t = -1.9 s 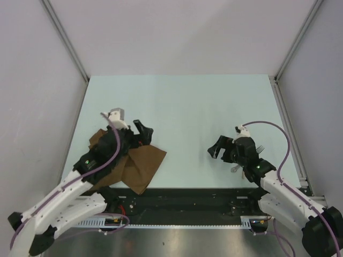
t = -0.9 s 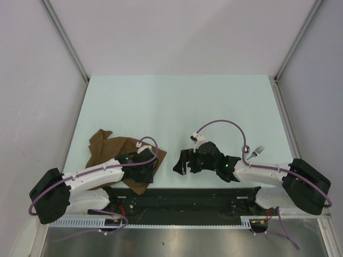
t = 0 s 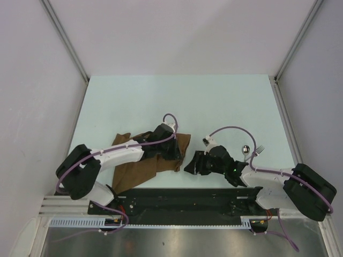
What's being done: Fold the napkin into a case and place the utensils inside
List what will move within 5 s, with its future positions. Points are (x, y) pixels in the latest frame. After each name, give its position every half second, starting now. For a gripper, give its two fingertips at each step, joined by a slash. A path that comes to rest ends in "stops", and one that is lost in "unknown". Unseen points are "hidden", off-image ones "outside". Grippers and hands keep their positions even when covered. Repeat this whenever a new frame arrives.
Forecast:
brown cloth napkin: (147, 158) (150, 158) (151, 158) (151, 158) (151, 158) (151, 158) (151, 158) (151, 158) (151, 158) (155, 152) (164, 131)
robot's left gripper: (182, 159)/(182, 159) (178, 159)/(184, 159) (182, 172)/(187, 174) (185, 175)/(189, 176) (188, 174)/(188, 174) (189, 161)/(190, 161) (125, 157)/(136, 152) (122, 158)/(130, 154) (125, 155)/(126, 154) (126, 150)/(126, 150) (132, 121)/(132, 121)
robot's right gripper: (184, 169)/(191, 169) (181, 171)/(186, 171) (192, 170)/(197, 171) (195, 170)/(199, 171) (193, 172)/(197, 174) (193, 173)/(197, 173) (189, 164)/(198, 164) (187, 149)/(192, 149) (176, 155)/(181, 152) (181, 151)/(181, 151) (203, 123)/(203, 123)

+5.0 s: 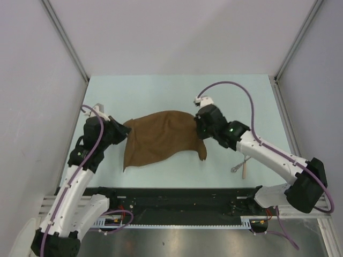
brown cloth napkin: (163, 137) (177, 86) (172, 119) (175, 134) (181, 137) (185, 141) (185, 143) (186, 143) (172, 135) (160, 139) (170, 140)
robot's left gripper: (130, 129)/(130, 129) (143, 75)/(143, 75) (147, 138)/(147, 138) (161, 142)/(161, 142) (160, 140)/(166, 137) (156, 135)/(169, 133) (157, 143)/(167, 141) (160, 149)/(163, 149) (152, 115)/(152, 115) (103, 113)/(103, 113) (132, 87)/(132, 87)
robot's right gripper: (198, 130)/(198, 130) (207, 91)/(209, 91) (195, 139)/(206, 138) (159, 165)/(168, 158) (172, 151)/(172, 151) (208, 161)/(208, 161) (211, 164)/(211, 164) (210, 165)/(210, 165) (217, 144)/(217, 144) (219, 139)/(219, 139) (205, 100)/(206, 100)

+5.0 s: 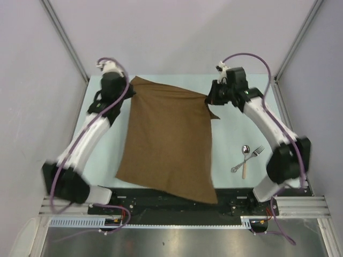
brown cloth napkin: (169, 140) (179, 144) (183, 145) (181, 138) (180, 133) stops
robot's left gripper: (130, 85)/(130, 85) (129, 102)/(137, 99) (142, 152)/(149, 148) (134, 138)/(140, 132) (133, 118)/(140, 112) (125, 158)/(133, 152) (123, 165)/(132, 157) (123, 167)/(133, 158) (121, 170)/(135, 159) (127, 178)/(136, 172) (128, 171)/(133, 167)
robot's right gripper: (206, 101)/(206, 101) (213, 100)/(225, 100) (215, 128)/(224, 129) (208, 117)/(217, 118) (203, 106)/(213, 108) (219, 134)/(232, 139) (232, 167)/(237, 172) (226, 169)/(231, 173) (226, 170)/(227, 170) (224, 164)/(224, 164) (224, 163)/(224, 163)

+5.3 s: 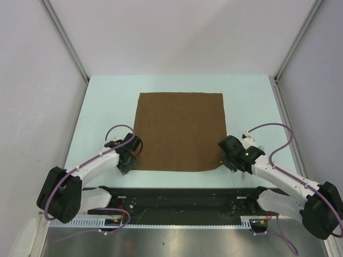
brown cloth napkin: (180, 133) (180, 132) (180, 130) (181, 131) (164, 143) (165, 151) (177, 147) (177, 147) (177, 153) (177, 155) (176, 156)
robot's left gripper: (127, 171)/(133, 167) (129, 165)/(129, 165) (136, 148)/(136, 148) (119, 107)/(119, 107) (64, 107)/(64, 107) (124, 84)/(124, 84) (137, 99)/(137, 99) (136, 109)/(136, 109) (137, 143)/(137, 143) (130, 147)/(130, 147) (129, 153)/(129, 153)
robot's right gripper: (225, 162)/(225, 162) (224, 164)/(224, 164) (221, 154)/(221, 154) (242, 118)/(242, 118) (265, 118)/(265, 118) (222, 99)/(222, 99) (220, 103)/(220, 103) (224, 110)/(224, 110) (222, 153)/(222, 153) (225, 161)/(225, 161) (221, 172)/(221, 172)

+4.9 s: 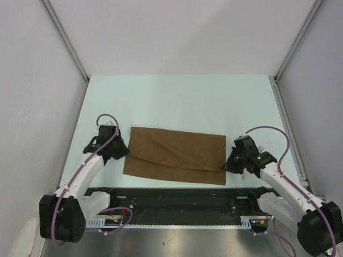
robot's left gripper: (129, 152)/(129, 152) (126, 157)/(126, 157) (126, 161)/(126, 161) (125, 162)/(125, 162) (125, 165)/(125, 165) (124, 165)/(124, 165) (124, 166)/(124, 166) (123, 169)/(123, 169) (122, 171)/(122, 171) (122, 171)/(122, 171) (123, 176)/(123, 176)
robot's right gripper: (223, 168)/(223, 168) (225, 173)/(225, 173) (225, 178)/(225, 178) (223, 181)/(223, 181) (224, 183)/(224, 183) (223, 186)/(223, 186) (223, 185)/(223, 185) (223, 185)/(223, 185) (223, 185)/(223, 185) (225, 186)/(225, 186) (227, 186)/(227, 186)

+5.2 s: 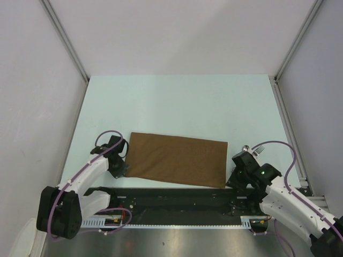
robot's left gripper: (123, 175)/(123, 175) (119, 174)/(125, 169) (124, 162)/(128, 160) (129, 167)/(130, 165) (129, 157)/(138, 152) (137, 132)/(146, 130) (135, 133)/(141, 132) (133, 134)/(136, 134) (131, 131)/(136, 130) (129, 131)/(134, 130) (127, 133)/(132, 132)
robot's right gripper: (227, 185)/(227, 185) (225, 183)/(228, 184) (221, 182)/(225, 184) (223, 184)/(223, 184) (221, 171)/(231, 177) (219, 142)/(231, 149) (223, 145)/(230, 147) (226, 143)/(232, 145) (225, 143)/(230, 144) (224, 139)/(225, 139) (222, 133)/(222, 133)

